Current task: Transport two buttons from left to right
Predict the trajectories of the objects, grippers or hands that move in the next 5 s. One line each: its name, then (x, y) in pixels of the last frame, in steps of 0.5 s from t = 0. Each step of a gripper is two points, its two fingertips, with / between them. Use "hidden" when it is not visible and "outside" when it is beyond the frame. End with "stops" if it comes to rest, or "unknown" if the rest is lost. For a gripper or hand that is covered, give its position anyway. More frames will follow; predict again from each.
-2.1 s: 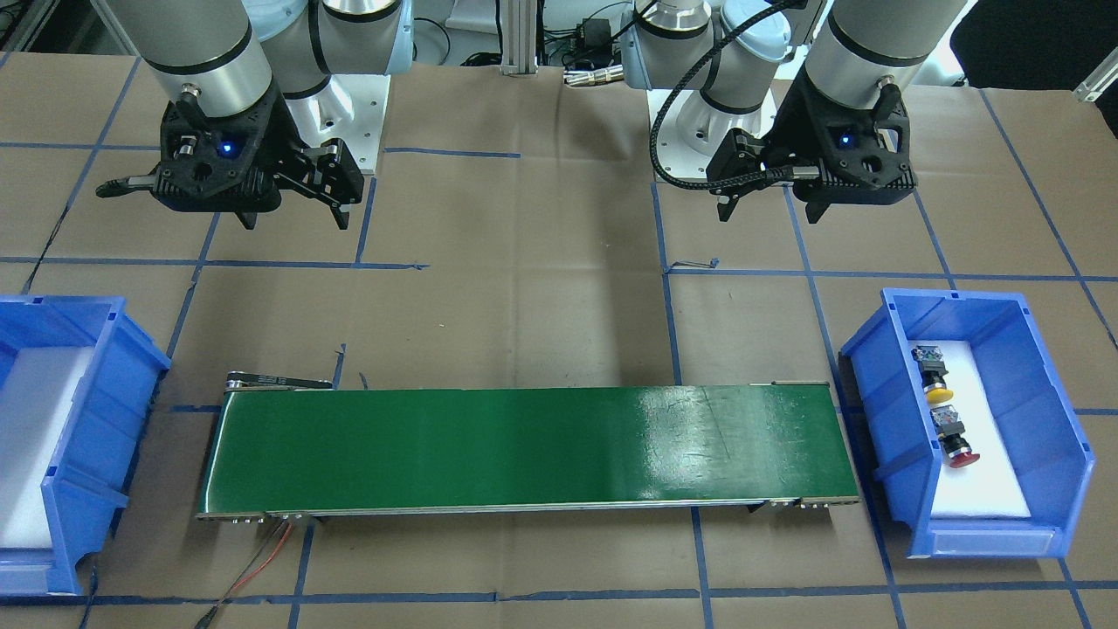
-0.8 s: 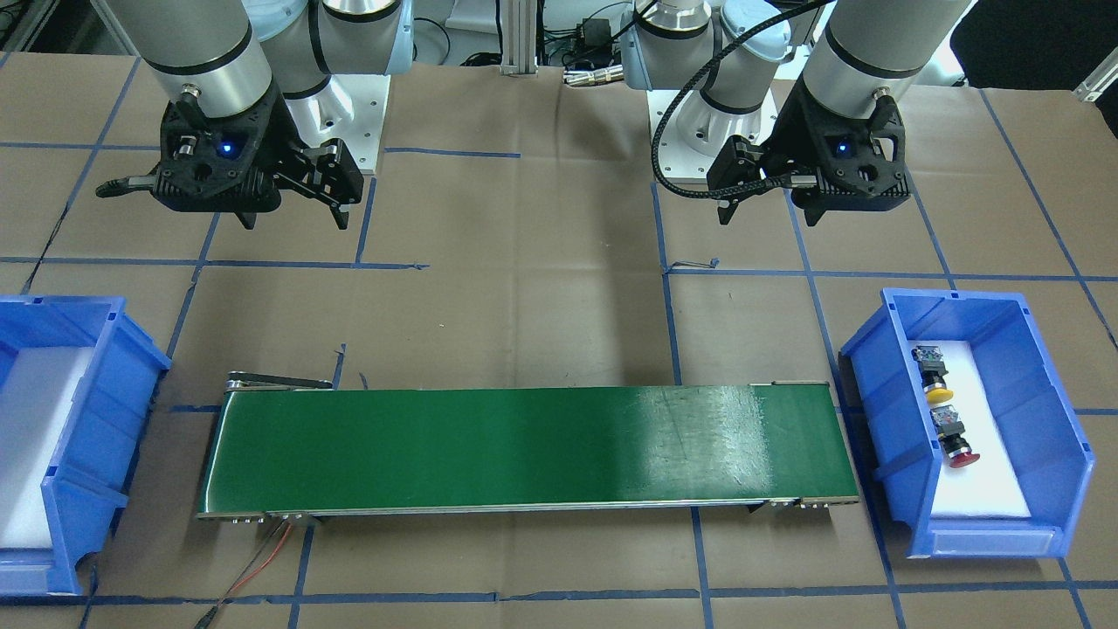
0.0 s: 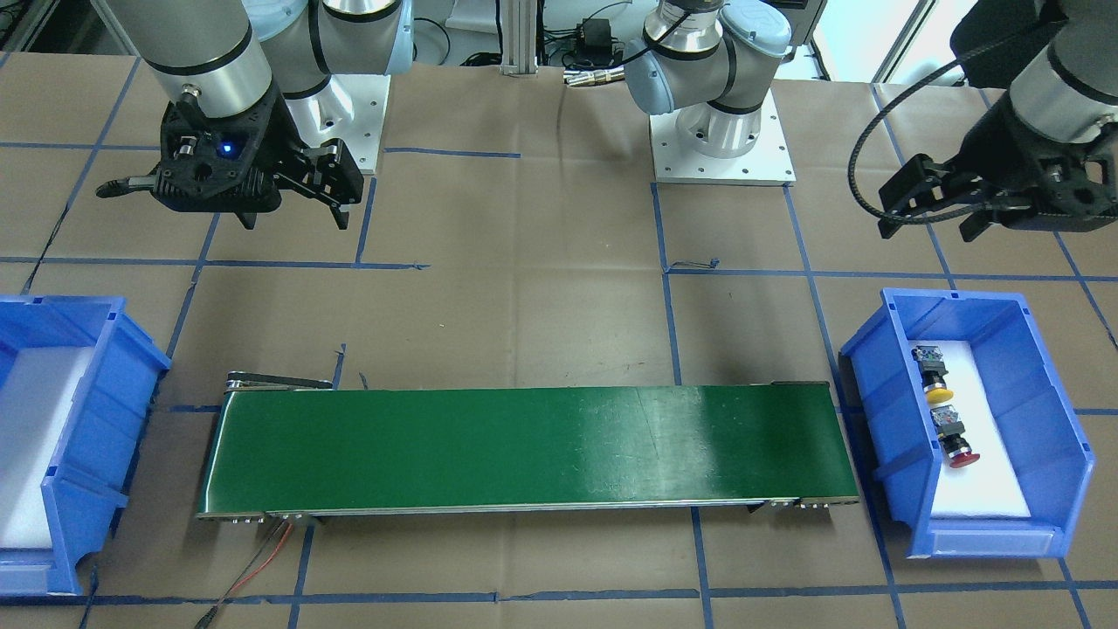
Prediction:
yellow push button: (935, 374) (935, 374) (935, 374) (935, 374) (935, 374) (935, 374) (935, 374) (935, 374) (951, 368) (995, 353) (964, 359)
robot's left gripper: (969, 237)/(895, 233) (1033, 243)/(961, 237) (1029, 278)/(961, 272) (1006, 316)/(942, 311) (985, 341)/(923, 336) (970, 356)/(910, 352) (958, 367)/(900, 363) (952, 373)/(900, 370) (944, 379)/(917, 378) (999, 357)/(970, 355) (1019, 350)/(988, 349)

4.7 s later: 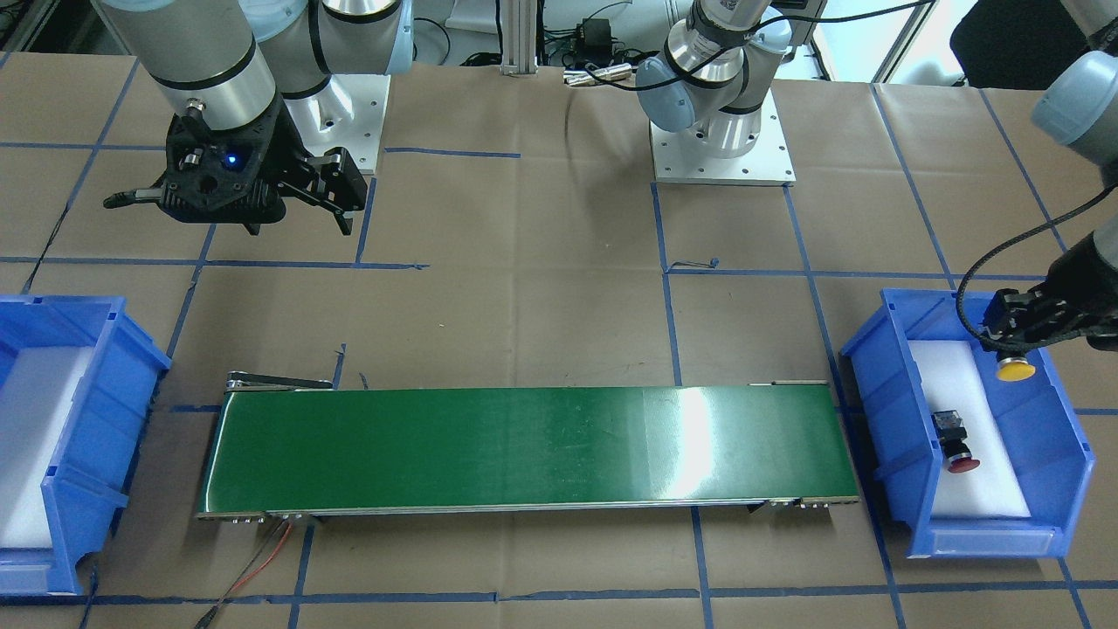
yellow push button: (1010, 348) (942, 364) (874, 380) (798, 404) (757, 418) (742, 425) (727, 432) (707, 433) (691, 432) (669, 432) (651, 433)
robot's left gripper: (1018, 345)/(988, 343) (997, 364)/(964, 362) (860, 378)/(825, 379) (787, 392)/(756, 395) (768, 415)/(739, 419) (747, 417)/(718, 420) (764, 423)/(710, 429) (808, 404)/(734, 409) (855, 353)/(773, 355) (969, 350)/(889, 347) (1063, 345)/(989, 337)

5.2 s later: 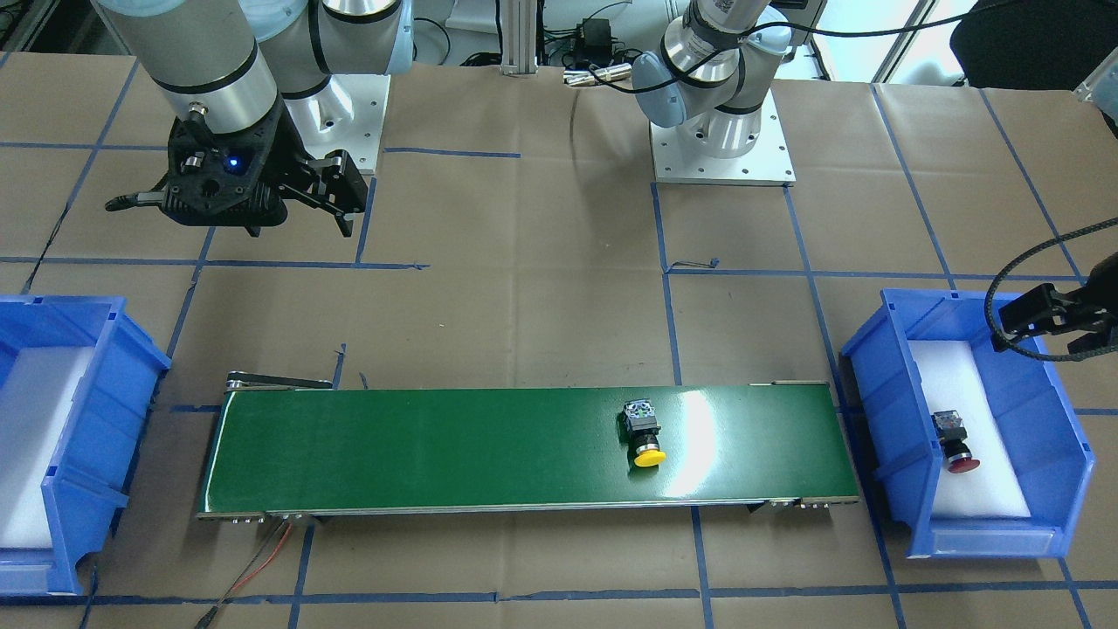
yellow push button: (643, 433) (626, 433) (609, 433) (592, 433) (576, 433) (559, 435) (543, 435) (528, 435) (512, 435) (491, 436) (471, 436)
red push button: (954, 439) (954, 439) (954, 439) (954, 439) (954, 439) (955, 439) (987, 422) (1021, 403) (1043, 387) (950, 400) (857, 413)
robot's left gripper: (1066, 353)/(994, 345) (1046, 391)/(978, 384) (1009, 423)/(946, 416) (986, 439)/(925, 434) (981, 444)/(921, 438) (968, 449)/(938, 446) (975, 451)/(949, 448) (1019, 430)/(990, 428) (1075, 379)/(1042, 376) (1008, 395)/(973, 392) (871, 410)/(837, 408)
robot's right gripper: (344, 230)/(261, 229) (345, 230)/(261, 229) (345, 230)/(262, 229) (345, 230)/(262, 229) (345, 230)/(262, 229) (345, 230)/(262, 229) (345, 230)/(262, 229) (344, 233)/(261, 232) (349, 277)/(268, 277) (353, 326)/(272, 325) (347, 333)/(268, 331)

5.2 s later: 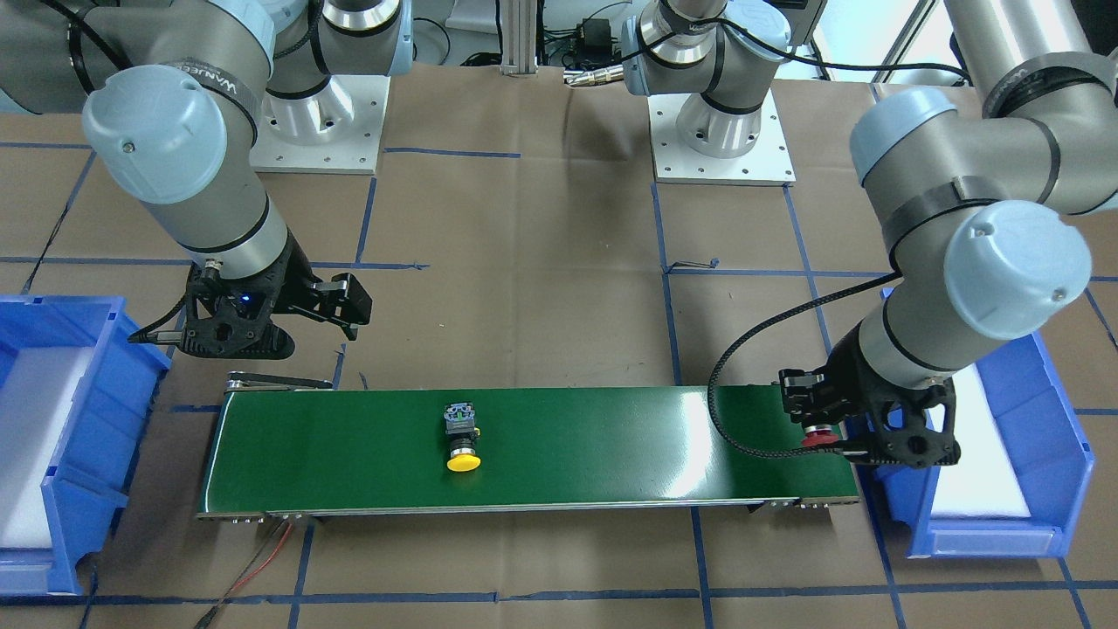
yellow push button: (461, 437) (447, 437) (426, 437) (404, 437) (387, 438) (367, 437) (346, 434) (325, 432) (130, 406) (65, 392) (35, 383)
red push button: (814, 419) (785, 430) (770, 440) (757, 447) (740, 449) (723, 449) (707, 449) (691, 449) (676, 449) (662, 449) (649, 449)
robot's left gripper: (831, 414)/(798, 413) (790, 436)/(761, 435) (784, 445)/(755, 443) (810, 446)/(747, 442) (838, 429)/(761, 425) (849, 335)/(765, 333) (842, 243)/(757, 240) (828, 236)/(746, 233) stops
robot's right gripper: (349, 332)/(271, 330) (355, 360)/(279, 358) (371, 393)/(297, 392) (381, 421)/(310, 418) (387, 428)/(317, 426) (390, 434)/(323, 431) (382, 435)/(329, 433) (348, 426)/(314, 425) (159, 397)/(118, 396) outside (16, 373)/outside

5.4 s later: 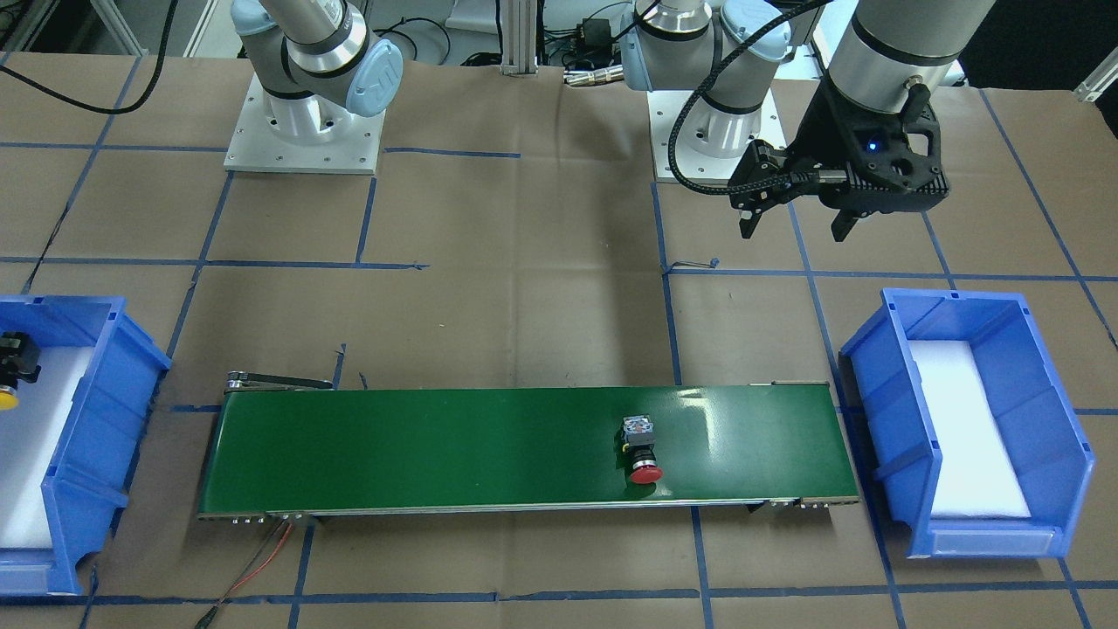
yellow push button: (12, 376) (34, 384) (50, 391) stops
red push button: (639, 449) (619, 449) (600, 449) (587, 451) (573, 451) (559, 451) (545, 451) (528, 451) (514, 451) (500, 452) (482, 453)
robot's right gripper: (52, 376)/(17, 376) (68, 381)/(35, 382) (71, 389)/(31, 390) (73, 389)/outside (24, 377)/outside (29, 336)/outside (197, 317)/(105, 325) (305, 310)/(223, 328) (348, 300)/(270, 315) (354, 295)/(278, 309) (355, 302)/(281, 315)

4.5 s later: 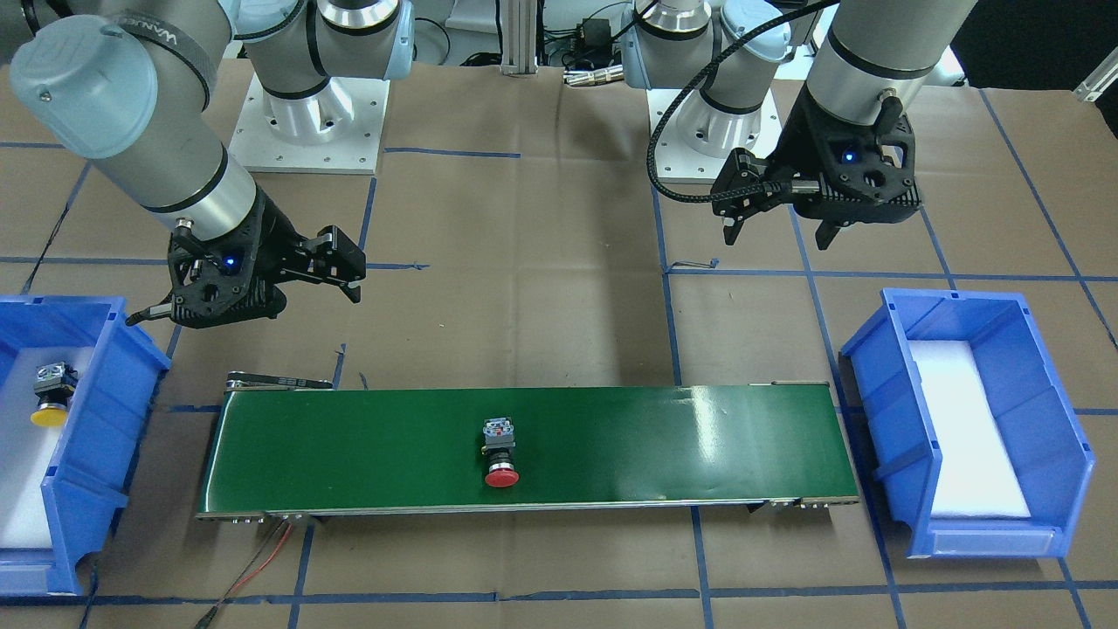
red push button: (500, 453) (481, 453) (464, 453) (449, 453) (433, 453) (416, 454) (398, 455) (379, 456) (360, 455) (341, 455) (323, 454)
robot's right gripper: (354, 295)/(279, 309) (355, 303)/(281, 315) (330, 317)/(252, 321) (329, 325)/(252, 328) (343, 338)/(267, 342) (360, 369)/(286, 375) (368, 404)/(294, 412) (369, 427)/(296, 433) (376, 435)/(306, 438) (373, 449)/(307, 451) (338, 453)/(306, 453)

